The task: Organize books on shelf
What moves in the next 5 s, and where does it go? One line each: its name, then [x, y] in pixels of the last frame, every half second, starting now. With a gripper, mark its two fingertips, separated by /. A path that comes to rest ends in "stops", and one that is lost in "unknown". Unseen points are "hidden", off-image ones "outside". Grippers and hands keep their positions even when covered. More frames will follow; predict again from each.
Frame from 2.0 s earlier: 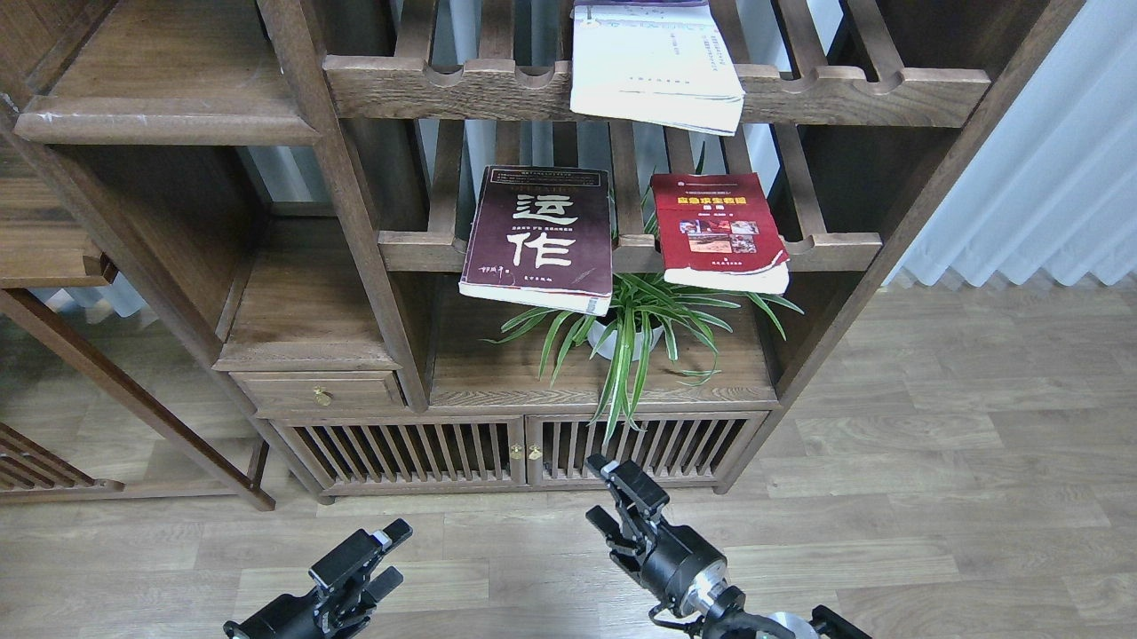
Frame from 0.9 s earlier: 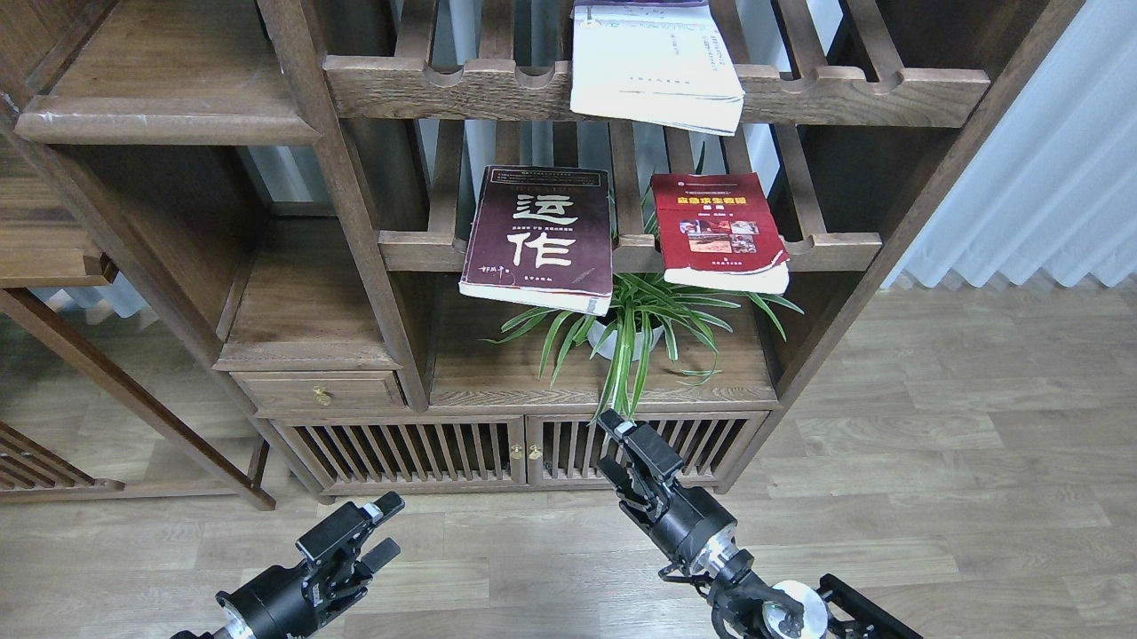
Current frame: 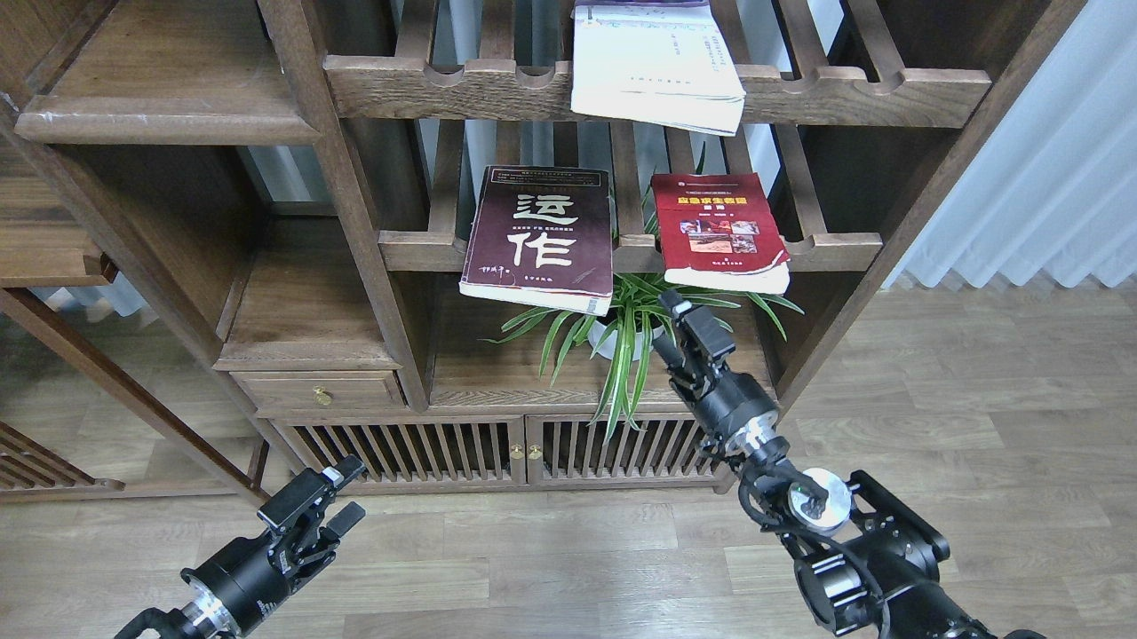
red book: [719, 231] [719, 231] [725, 224] [741, 236] [756, 260] [732, 368] [639, 438] [570, 475] [540, 493] [541, 494] [526, 488]
robot's left gripper: [348, 458]/[403, 508] [332, 454]/[388, 503] [321, 444]/[377, 493] [328, 453]/[383, 502] [339, 433]/[394, 481] [386, 465]/[435, 519] [459, 480]/[509, 536] [491, 480]/[542, 529] [508, 485]/[539, 513] [525, 490]/[528, 492] [528, 480]/[530, 483]
robot's right gripper: [691, 296]/[630, 325] [728, 263]/[684, 275] [718, 260]/[710, 262] [727, 241]/[722, 242] [747, 306]/[742, 306] [726, 425]/[724, 425] [641, 476]/[638, 477] [571, 523]/[568, 525] [556, 533]/[553, 535] [554, 534]/[551, 537] [584, 520]/[532, 569]

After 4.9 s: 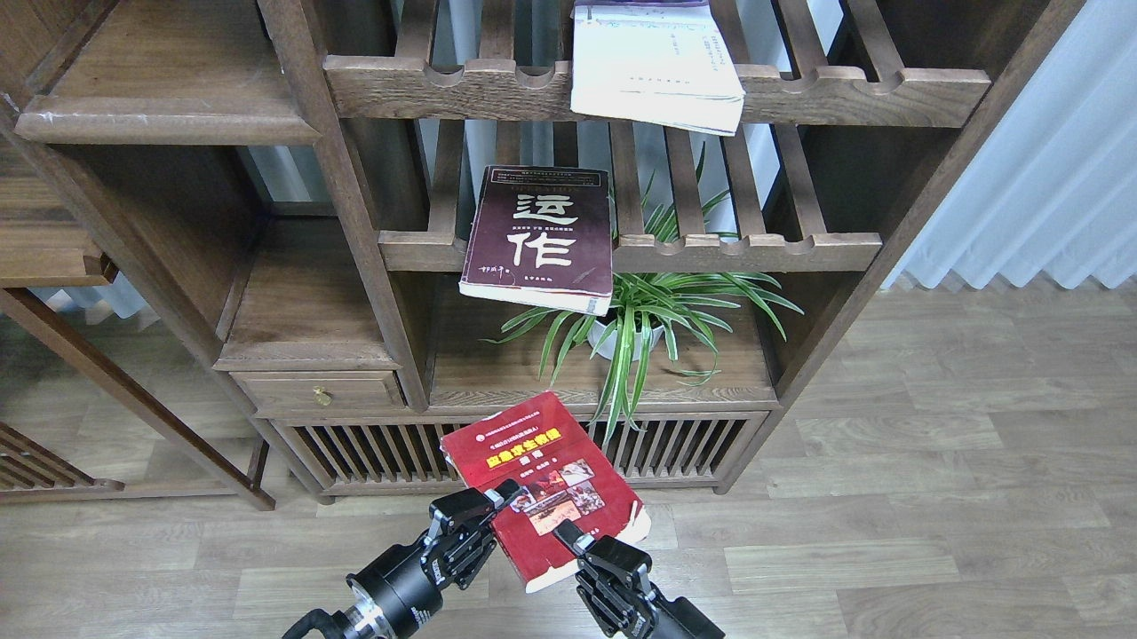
red book: [545, 490] [432, 481] [194, 326] [83, 101] hidden hidden hidden [157, 2] [181, 7] [165, 32] [162, 17]
robot's left gripper: [532, 487]/[535, 489] [428, 478]/[431, 481] [215, 371]/[219, 374] [2, 35]/[11, 42] outside outside outside outside outside outside outside
robot's right gripper: [580, 521]/[533, 563] [598, 512]/[544, 565] [610, 501]/[557, 552] [612, 503]/[559, 553] [617, 498]/[564, 548] [617, 497]/[564, 547] [616, 490]/[563, 539] [615, 484]/[562, 533] [622, 481]/[568, 529] [628, 478]/[574, 524] [632, 474]/[577, 519]

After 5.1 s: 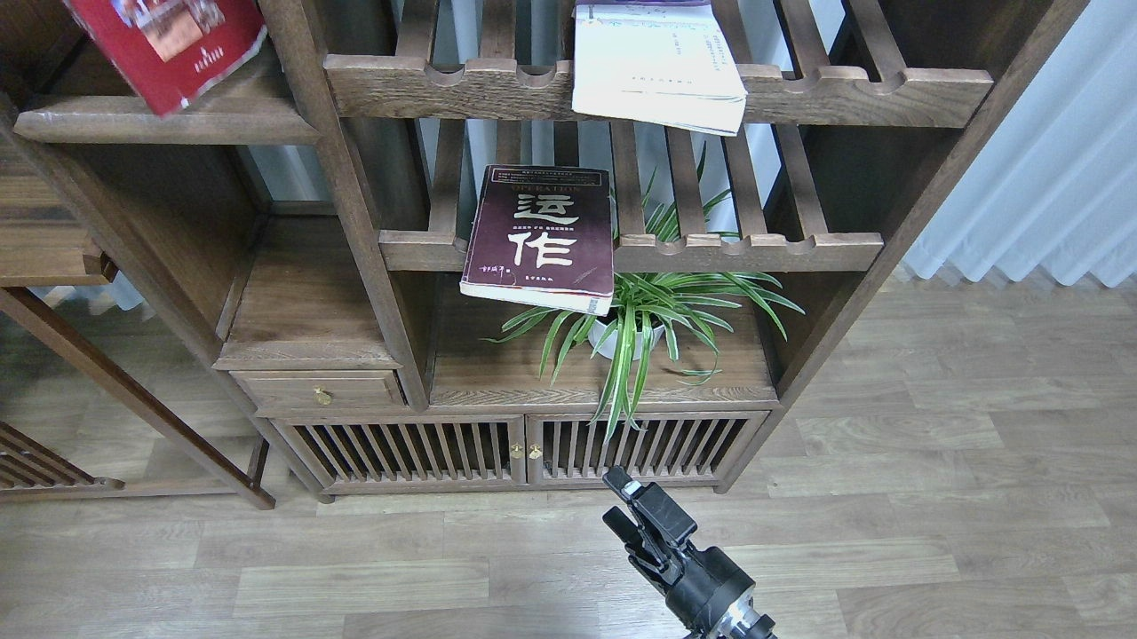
red book: [162, 14] [151, 4] [205, 4] [211, 18] [206, 11] [196, 11] [190, 6] [185, 2] [199, 17] [197, 30] [197, 30]
robot's right gripper: [632, 473]/[577, 519] [629, 448]/[573, 491] [635, 425]/[577, 464] [675, 421]/[617, 456] [684, 412]/[625, 446] [690, 412]/[631, 446] [689, 412]/[631, 447] [691, 415]/[632, 449] [695, 420]/[637, 454] [696, 420]/[638, 454] [690, 406]/[632, 441]

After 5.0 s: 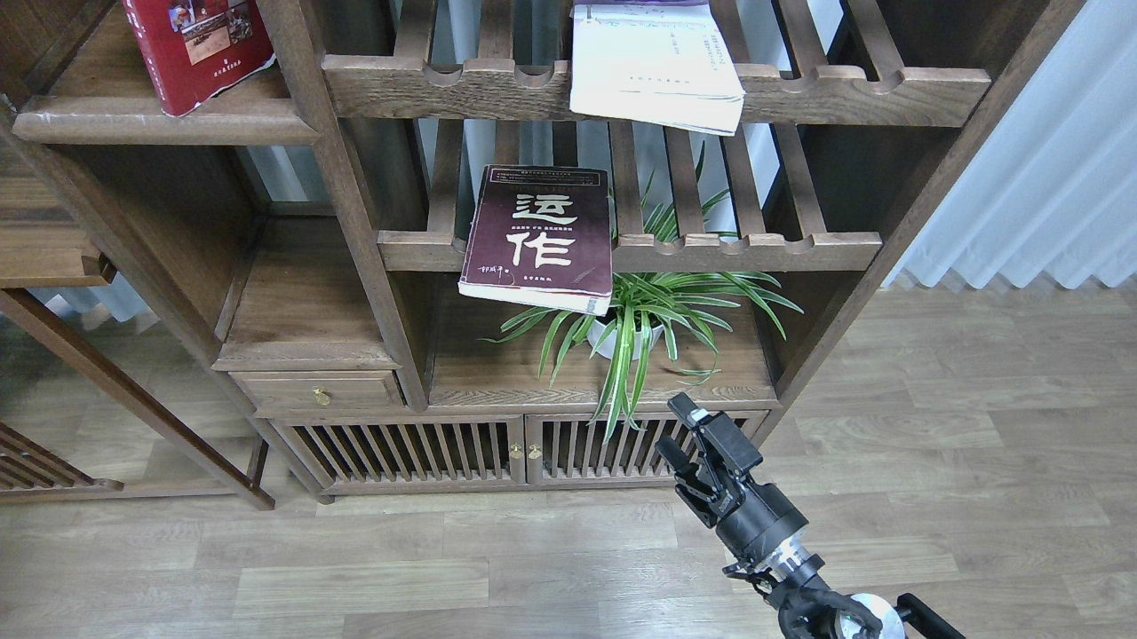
white and lavender book: [654, 62] [654, 62] [654, 62] [654, 62] [656, 62] [673, 45] [685, 35] [712, 49] [746, 105] [812, 177] [825, 204]
robot's left gripper: outside outside/[64, 12] [211, 67]/[227, 177] [258, 144]/[297, 242] [251, 192]/[305, 280] [243, 183]/[300, 272] [247, 164]/[315, 250] [253, 158]/[324, 243] [280, 164]/[352, 245] [323, 176]/[393, 255] [342, 184]/[409, 264]
robot's right gripper: [690, 406]/[632, 442] [693, 385]/[635, 422] [699, 304]/[637, 347] [683, 200]/[616, 253] [652, 92]/[585, 150] [661, 55]/[659, 56] [667, 92]/[667, 92] [686, 101]/[686, 101] [749, 196]/[749, 196] [810, 297]/[810, 297] [821, 304]/[821, 304]

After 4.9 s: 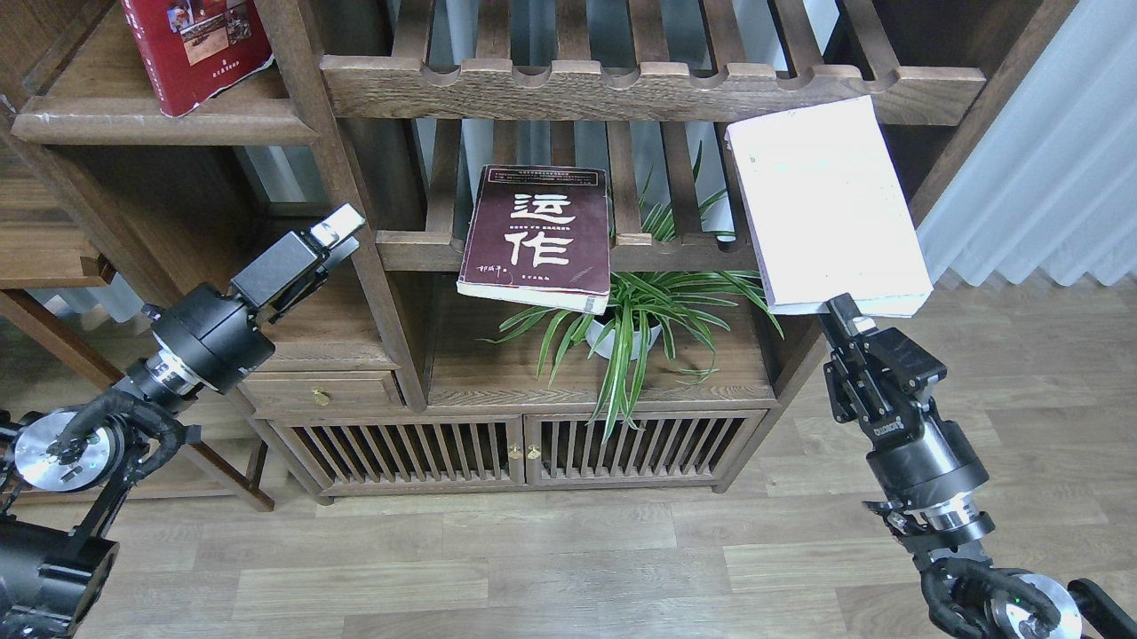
red book: [197, 30] [173, 32] [194, 30] stops
white and lavender book: [826, 208] [817, 181] [814, 236] [801, 256] [740, 293] [684, 331] [677, 322] [680, 299] [682, 276] [674, 271] [669, 262]
robot's left gripper: [342, 184]/[409, 264] [345, 184]/[412, 265] [383, 196]/[450, 275] [486, 237]/[552, 310] [551, 303]/[603, 378] [553, 310]/[603, 381] [580, 339]/[626, 413] [572, 283]/[624, 352] [587, 242]/[630, 297] [611, 249]/[643, 294] [639, 256]/[644, 263]
robot's right gripper: [821, 303]/[821, 303] [823, 255]/[823, 255] [820, 298]/[820, 298] [808, 312]/[808, 312] [744, 351]/[744, 351] [701, 385]/[701, 385] [694, 387]/[694, 387] [704, 339]/[704, 339] [699, 335]/[699, 335] [696, 327]/[696, 327] [680, 332]/[680, 332]

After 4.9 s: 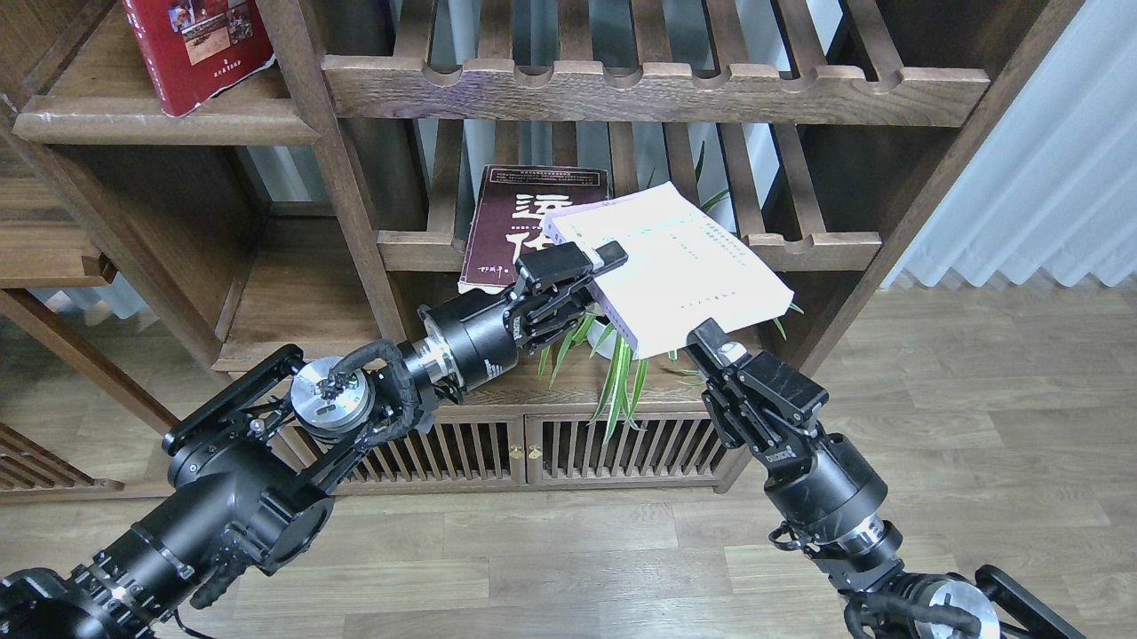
white and lavender book: [668, 268] [673, 244] [681, 219] [628, 190] [504, 159] [370, 125] [257, 68] [155, 23] [67, 2] [27, 4] hidden
robot's left gripper: [634, 261]/[646, 278] [644, 248]/[647, 252] [692, 206]/[695, 211] [612, 201]/[616, 208] [484, 168]/[488, 176] [352, 131]/[357, 141] [209, 34]/[216, 49] outside outside outside outside
robot's right gripper: [685, 330]/[685, 330] [690, 324]/[673, 336] [737, 311]/[675, 354] [742, 328]/[682, 367] [742, 337]/[682, 377] [737, 346]/[670, 388] [739, 343]/[674, 383] [753, 340]/[687, 378] [754, 337]/[688, 375] [751, 322]/[684, 361] [748, 314]/[681, 353]

